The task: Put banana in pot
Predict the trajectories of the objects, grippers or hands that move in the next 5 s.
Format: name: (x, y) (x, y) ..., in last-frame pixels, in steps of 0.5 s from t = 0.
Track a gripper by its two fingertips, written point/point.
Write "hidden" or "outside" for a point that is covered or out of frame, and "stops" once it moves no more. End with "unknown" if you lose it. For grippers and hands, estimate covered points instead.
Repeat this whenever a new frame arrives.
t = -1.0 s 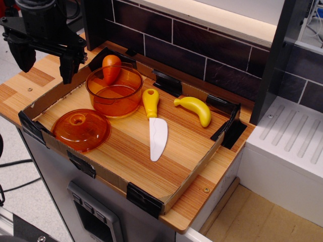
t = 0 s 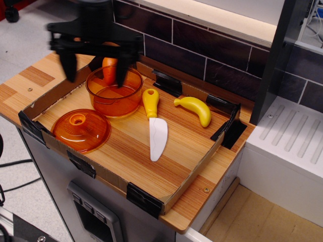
yellow toy banana: (197, 107) (197, 107) (197, 107) (197, 107) (197, 107) (197, 108) (196, 109) (196, 111) (195, 117) (181, 92) (153, 80)
black robot gripper: (72, 82)/(120, 86) (123, 94)/(169, 90) (155, 103)/(191, 88) (182, 111)/(208, 88) (187, 114)/(207, 93) (188, 123)/(206, 102) (189, 127)/(205, 105) (195, 127)/(206, 111) (197, 132)/(206, 118) (183, 106)/(193, 93) (156, 94)/(167, 81)

